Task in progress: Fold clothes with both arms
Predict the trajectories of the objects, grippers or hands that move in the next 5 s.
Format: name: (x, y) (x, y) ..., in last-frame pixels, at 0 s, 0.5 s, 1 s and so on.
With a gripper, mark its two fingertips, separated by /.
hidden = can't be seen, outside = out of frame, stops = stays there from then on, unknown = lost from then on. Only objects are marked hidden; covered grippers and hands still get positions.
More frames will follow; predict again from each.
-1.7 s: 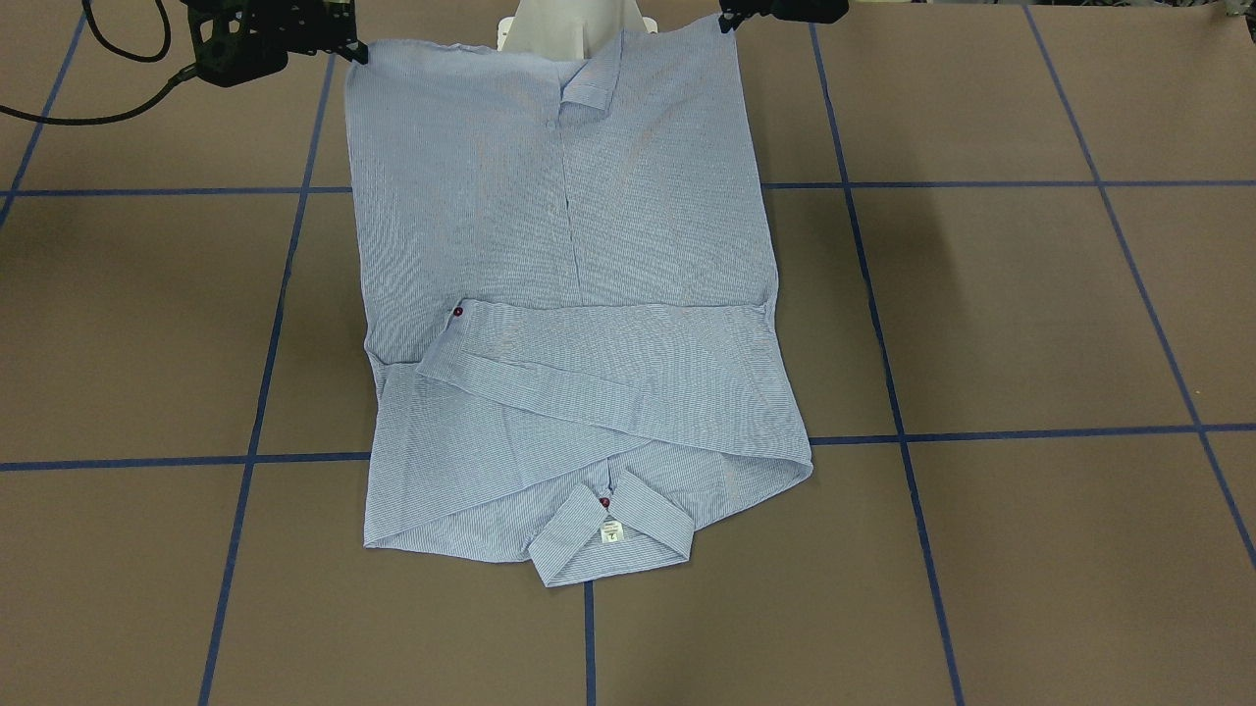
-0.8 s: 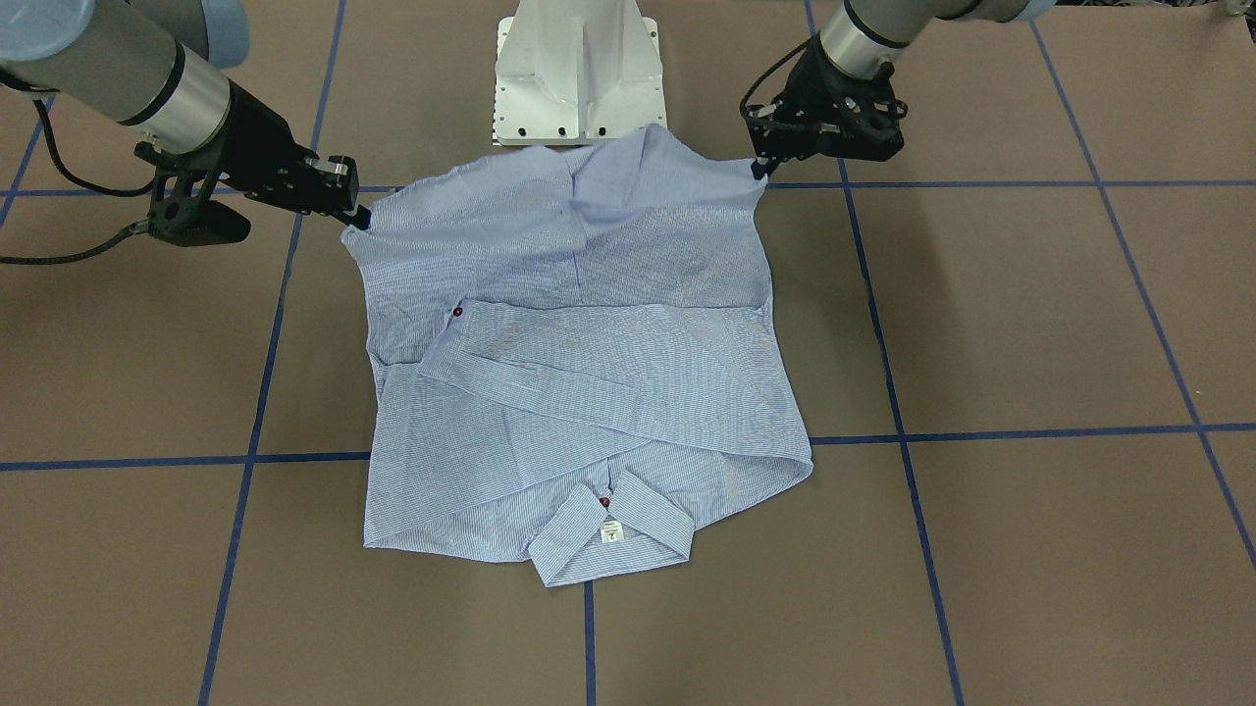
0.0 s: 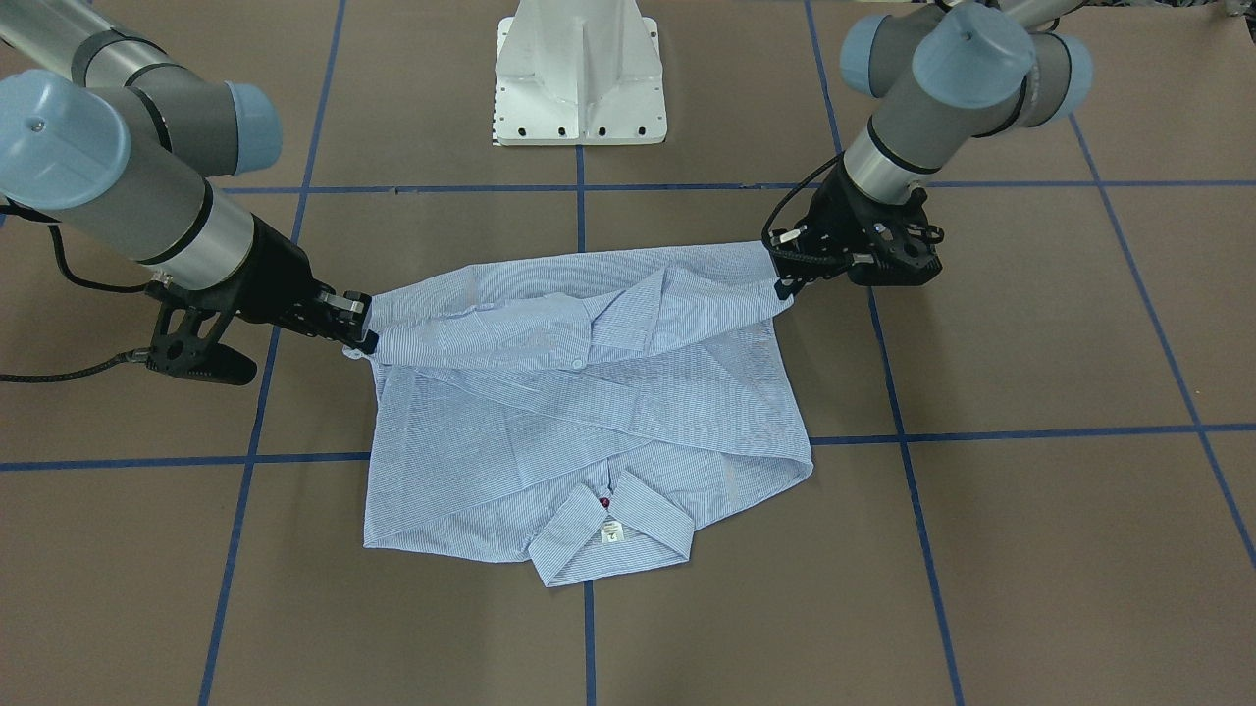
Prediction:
robot's left gripper: (782, 299)/(780, 299) (799, 367)/(798, 367) (809, 410)/(808, 410) (812, 433)/(811, 433) (819, 440)/(818, 440) (830, 445)/(823, 446) (901, 443)/(843, 449) (912, 424)/(851, 430) stops
robot's right gripper: (371, 347)/(370, 347) (362, 399)/(360, 399) (358, 445)/(356, 445) (358, 465)/(357, 465) (356, 469)/(355, 469) (365, 472)/(349, 468) (390, 460)/(327, 448) (400, 380)/(338, 374) (413, 357)/(351, 353) (407, 354)/(353, 351) (394, 351)/(368, 350)

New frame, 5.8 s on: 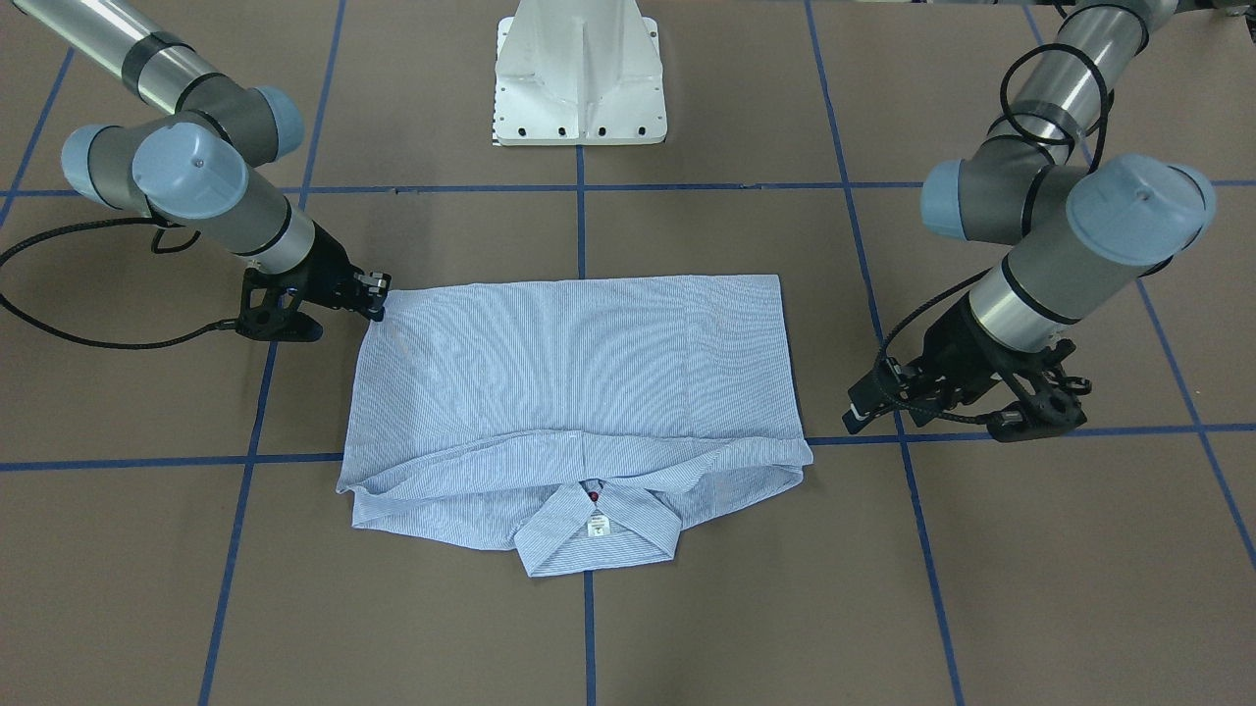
light blue striped shirt: (577, 410) (539, 355) (500, 300) (469, 255) stops
robot's left gripper: (911, 422)/(849, 427) (904, 408)/(841, 412) (904, 405)/(839, 408) (907, 405)/(843, 409) (886, 379)/(822, 379) (763, 265)/(707, 268) (692, 216)/(643, 229) (694, 233)/(647, 250) (708, 255)/(664, 274) (698, 263)/(673, 274) (683, 270)/(682, 271)
robot's right gripper: (378, 317)/(377, 317) (354, 219)/(353, 219) (358, 112)/(358, 112) (399, 56)/(397, 56) (419, 92)/(375, 104) (397, 149)/(338, 164) (377, 174)/(317, 189) (374, 182)/(313, 196) stops

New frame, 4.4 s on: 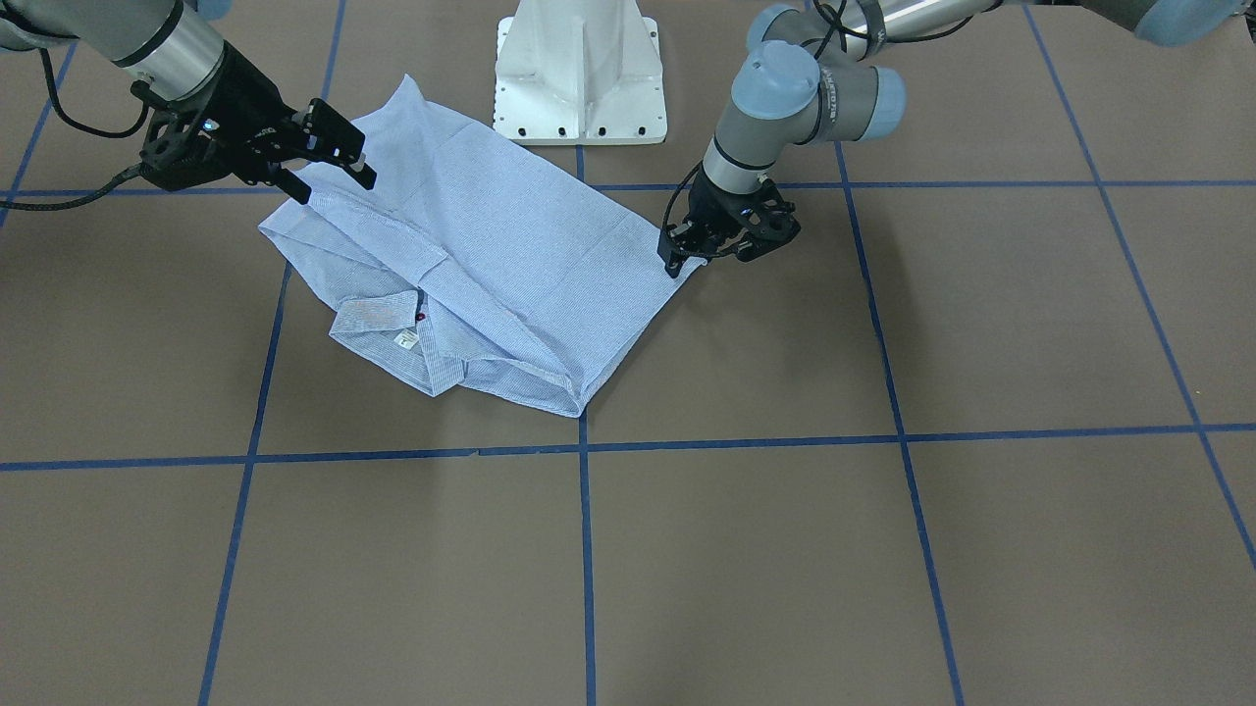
light blue striped shirt: (471, 259) (471, 259) (494, 292) (538, 356) (559, 394) (563, 404) stops
robot's left gripper: (703, 261)/(669, 275) (683, 266)/(681, 267) (687, 330)/(686, 331) (720, 484)/(719, 485) (689, 559)/(688, 559) (705, 560)/(673, 566) (776, 485)/(715, 488) (816, 398)/(758, 394) (812, 376)/(753, 372) (808, 376)/(749, 372) (799, 373)/(740, 369)
robot's right gripper: (372, 186)/(312, 200) (371, 187)/(311, 201) (364, 191)/(303, 204) (353, 200)/(293, 212) (348, 211)/(287, 222) (349, 230)/(288, 238) (419, 266)/(349, 271) (511, 318)/(437, 317) (541, 351)/(472, 350) (550, 347)/(483, 347) (524, 344)/(457, 343)

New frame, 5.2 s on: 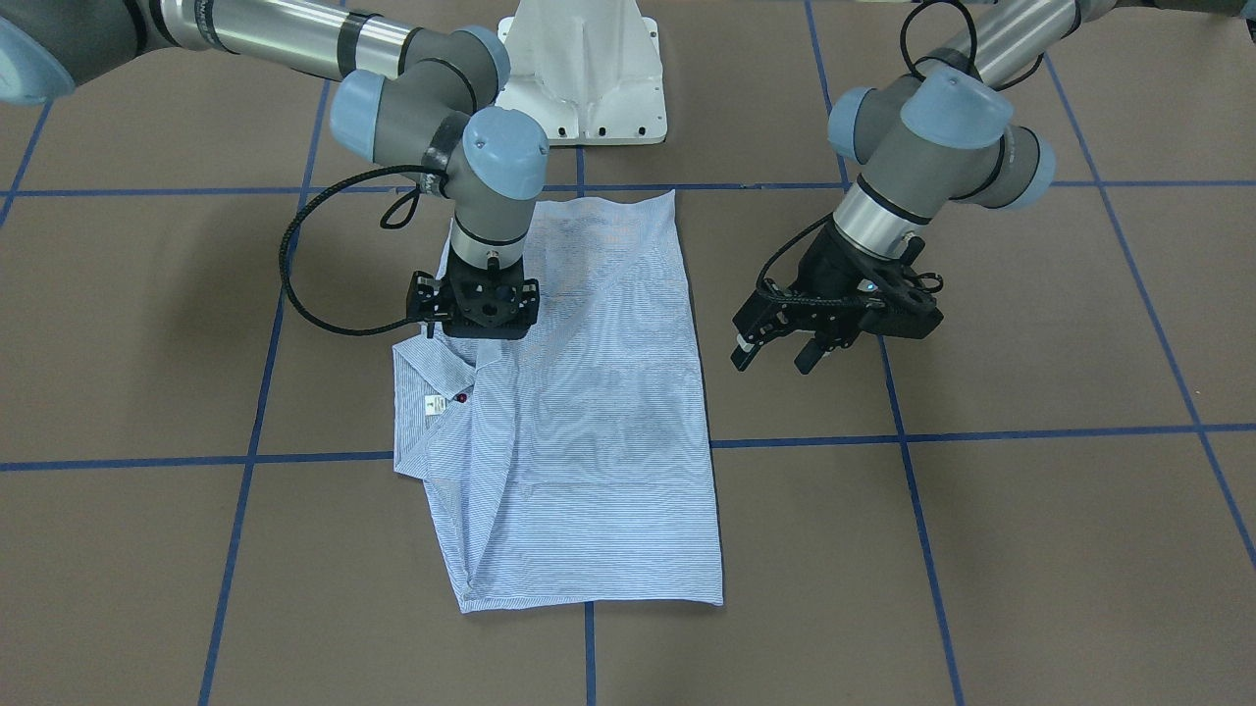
robot's left gripper: (796, 372)/(737, 367) (789, 368)/(730, 362) (782, 359)/(723, 353) (754, 330)/(697, 322) (755, 331)/(698, 323) (757, 333)/(701, 326) (758, 334)/(701, 327) (760, 336)/(703, 329) (760, 336)/(703, 330) (759, 337)/(702, 332) (719, 304)/(666, 302)
robot's right gripper: (501, 339)/(433, 336) (422, 351)/(351, 349) (412, 326)/(335, 329) (470, 263)/(397, 264) (523, 232)/(459, 227) (518, 227)/(467, 222) (509, 225)/(466, 220) (488, 227)/(480, 226) (474, 231)/(473, 231) (460, 234)/(459, 233) (489, 225)/(449, 221)

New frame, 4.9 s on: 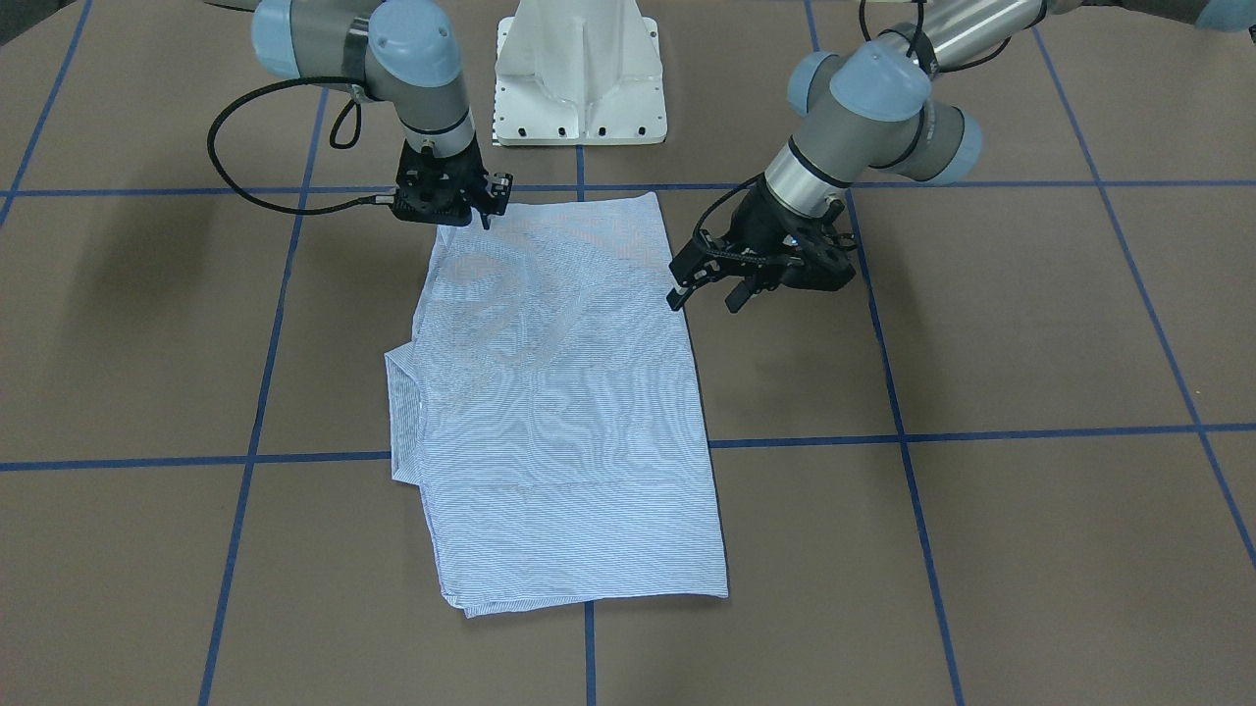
robot's left gripper: (727, 312)/(673, 309) (679, 259)/(632, 265) (663, 220)/(617, 231) (661, 206)/(615, 219) (657, 205)/(615, 217) (652, 206)/(618, 217) (640, 210)/(627, 214) (629, 206)/(629, 206) stops
robot's right gripper: (484, 228)/(449, 224) (514, 216)/(450, 214) (517, 215)/(452, 214) (515, 217)/(450, 216) (514, 217)/(449, 217) (512, 219)/(447, 218) (512, 219)/(447, 218) (513, 219)/(449, 216) (519, 222)/(459, 212) (498, 233)/(440, 218) (490, 241)/(433, 225)

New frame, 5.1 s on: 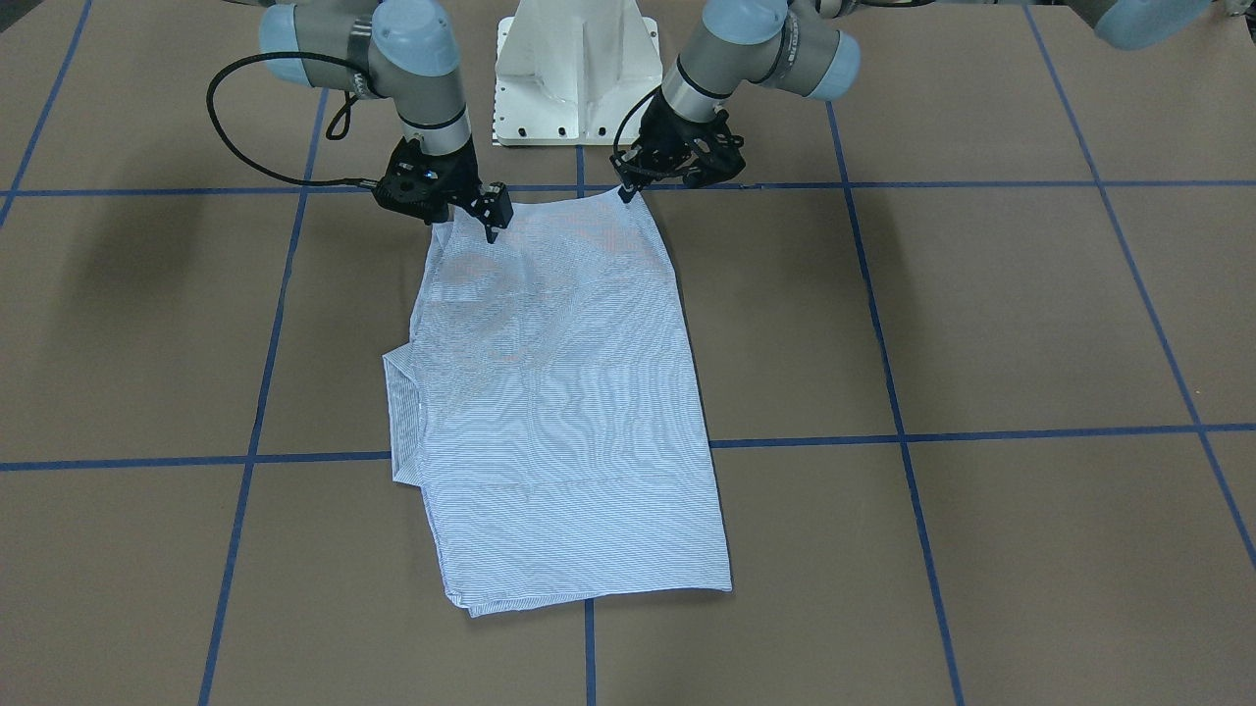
light blue striped shirt: (559, 402) (559, 402) (559, 402) (559, 402) (559, 402) (559, 401) (559, 401) (559, 400) (558, 398) (560, 384) (564, 367)
robot's right gripper: (490, 242)/(433, 226) (487, 243)/(438, 229) (469, 240)/(462, 238) (471, 241)/(457, 237) (487, 243)/(434, 227) (486, 244)/(429, 226) (483, 249)/(427, 231) (482, 248)/(432, 232) (478, 247)/(440, 235) (468, 243)/(455, 239) (469, 234)/(466, 233)

